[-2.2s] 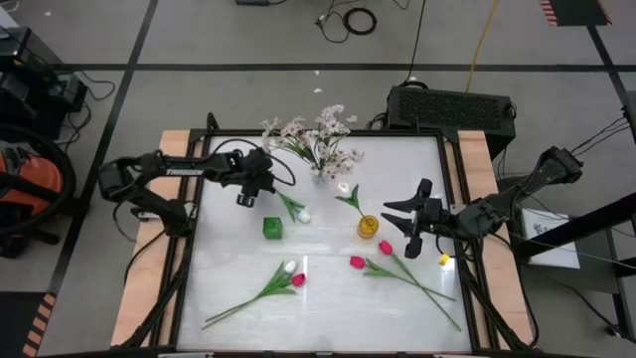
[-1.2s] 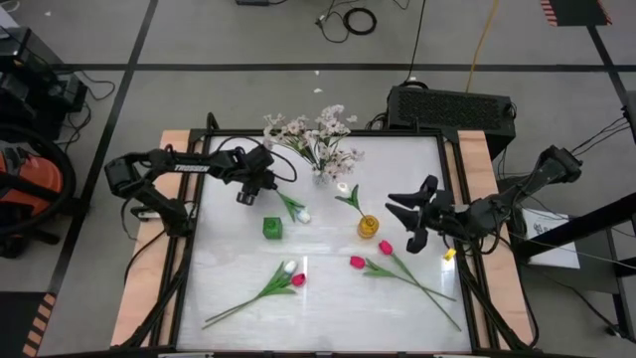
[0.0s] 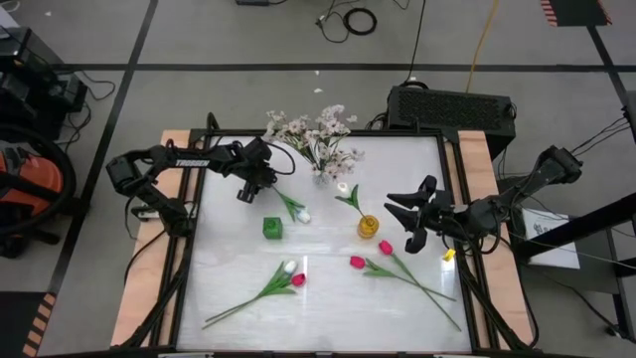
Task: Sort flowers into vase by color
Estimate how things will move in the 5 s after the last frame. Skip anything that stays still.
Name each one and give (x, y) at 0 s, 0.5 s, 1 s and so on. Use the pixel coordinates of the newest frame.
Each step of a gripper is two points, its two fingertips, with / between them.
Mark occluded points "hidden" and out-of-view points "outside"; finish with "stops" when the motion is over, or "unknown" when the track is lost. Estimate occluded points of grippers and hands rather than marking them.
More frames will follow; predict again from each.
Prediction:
robot's left gripper: (267, 181)/(262, 192) (266, 182)/(261, 193) (268, 185)/(262, 196) (269, 186)/(264, 197) (269, 186)/(263, 197) (269, 187)/(263, 197) (270, 187)/(263, 197) (266, 191)/(263, 197) (263, 195)/(263, 195) stops

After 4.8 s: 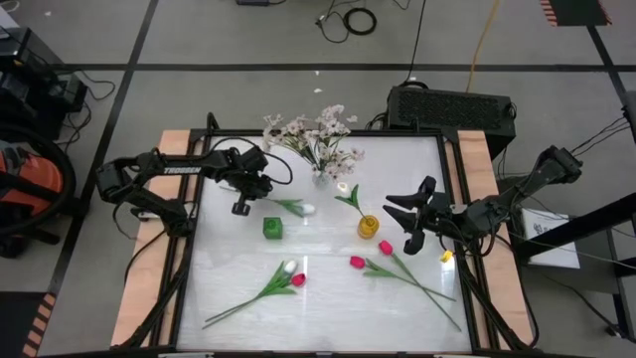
white tulip: (270, 201) (272, 202) (270, 205) (266, 210) (261, 216) stops
robot's left gripper: (259, 198)/(259, 198) (261, 197)/(261, 197) (260, 200)/(260, 200) (257, 200)/(257, 200) (253, 199)/(253, 200) (254, 204)/(252, 214) (257, 198)/(257, 209) (255, 201)/(258, 212) (240, 210)/(246, 219) (247, 210)/(251, 220) (248, 214)/(249, 218)
robot's right gripper: (384, 206)/(386, 198) (384, 207)/(386, 199) (384, 206)/(386, 199) (384, 206)/(386, 198) (383, 206)/(386, 199) (383, 208)/(385, 200) (387, 204)/(390, 196) (390, 203)/(393, 195) (387, 197)/(390, 189) (381, 186)/(385, 178) (384, 176)/(388, 168)

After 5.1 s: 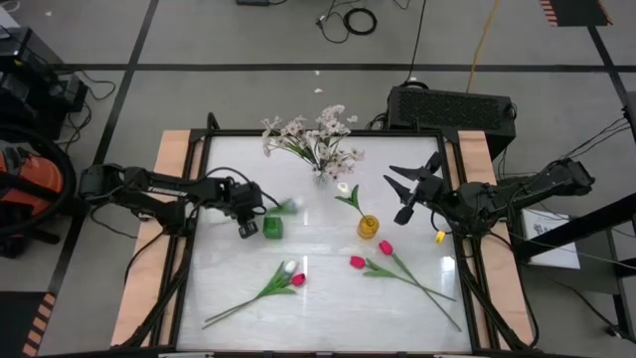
white tulip: (258, 212) (258, 204) (260, 201) (262, 211) (263, 224) (266, 239) (271, 232) (289, 225) (302, 231) (304, 227) (320, 216)
robot's left gripper: (249, 214)/(250, 216) (251, 208)/(251, 208) (253, 205)/(253, 205) (257, 216)/(257, 216) (255, 233)/(255, 233) (255, 236)/(255, 236) (271, 235)/(271, 235) (296, 224)/(296, 224) (303, 234)/(303, 234) (303, 232)/(303, 232) (301, 218)/(300, 233)
robot's right gripper: (384, 175)/(388, 167) (384, 175)/(388, 167) (383, 177)/(387, 169) (380, 181)/(384, 174) (380, 181)/(384, 173) (377, 186)/(380, 178) (362, 202)/(363, 193) (334, 224)/(334, 209) (303, 238)/(305, 217) (298, 233)/(300, 222) (315, 225)/(315, 224)

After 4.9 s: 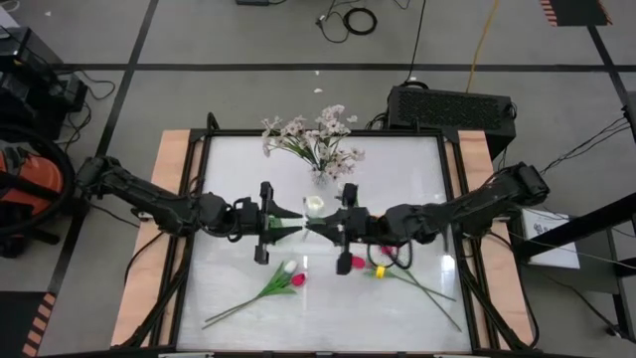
white tulip: (310, 218) (362, 207) (394, 197) (398, 185) (399, 183) (394, 184) (387, 186) (382, 189) (382, 194) stops
robot's left gripper: (303, 218)/(302, 229) (293, 220)/(292, 236) (292, 222)/(291, 238) (291, 211)/(292, 226) (292, 232)/(292, 246) (293, 243)/(292, 257) (294, 250)/(293, 264) (295, 246)/(294, 260) (295, 245)/(294, 259) (288, 248)/(288, 262) (271, 280)/(269, 293)
robot's right gripper: (307, 224)/(307, 224) (373, 213)/(373, 213) (385, 203)/(386, 203) (392, 194)/(392, 194) (389, 196)/(389, 195) (388, 189)/(388, 189) (383, 190)/(383, 190) (376, 193)/(377, 193) (373, 199)/(375, 196) (372, 218)/(379, 211) (386, 228)/(392, 218)

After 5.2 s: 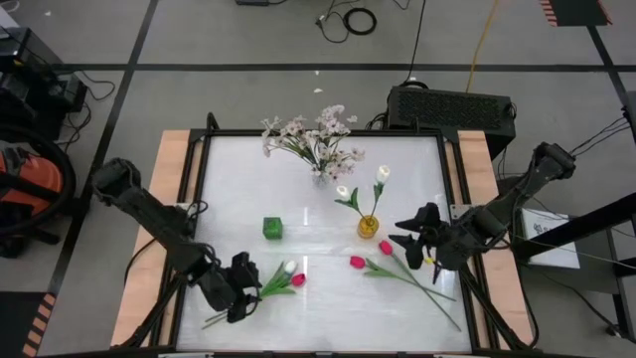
robot's left gripper: (262, 287)/(262, 300) (255, 289)/(257, 302) (260, 297)/(261, 306) (259, 292)/(259, 293) (257, 283)/(258, 284) (261, 291)/(261, 293) (260, 292)/(260, 298) (257, 298)/(257, 299) (260, 296)/(260, 298) (260, 289)/(260, 294) (252, 287)/(253, 297)
robot's right gripper: (390, 236)/(395, 225) (389, 255)/(394, 243) (384, 266)/(388, 254) (383, 265)/(387, 253) (376, 275)/(379, 262) (374, 278)/(377, 265) (374, 278)/(377, 265) (374, 277)/(378, 264) (374, 277)/(377, 263) stops

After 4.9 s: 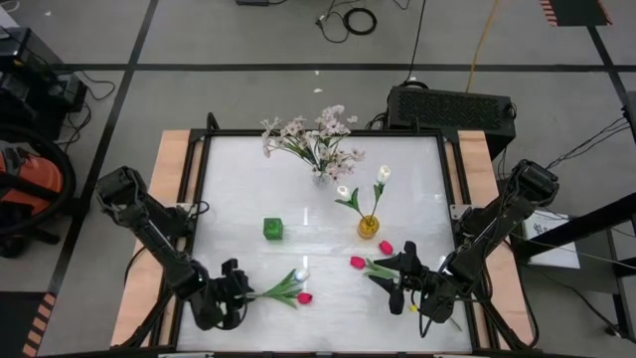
white tulip: (262, 289) (262, 288) (263, 286) (272, 279) (287, 270) (302, 260) (312, 259) (317, 263) (320, 268) (363, 256) (394, 216)
robot's left gripper: (255, 291)/(255, 299) (253, 290)/(254, 303) (256, 291)/(257, 292) (258, 274)/(258, 274) (279, 261)/(279, 262) (295, 265)/(295, 266) (294, 265)/(294, 266) (302, 274)/(302, 275) (308, 270)/(308, 271) (294, 269)/(295, 287) (278, 284)/(277, 301)
robot's right gripper: (369, 276)/(374, 263) (366, 270)/(371, 257) (365, 269)/(370, 256) (361, 268)/(366, 255) (344, 269)/(347, 255) (311, 271)/(316, 254) (313, 273)/(317, 255) (311, 281)/(312, 262) (310, 272)/(311, 264) (341, 258)/(342, 258) (384, 208)/(384, 208)

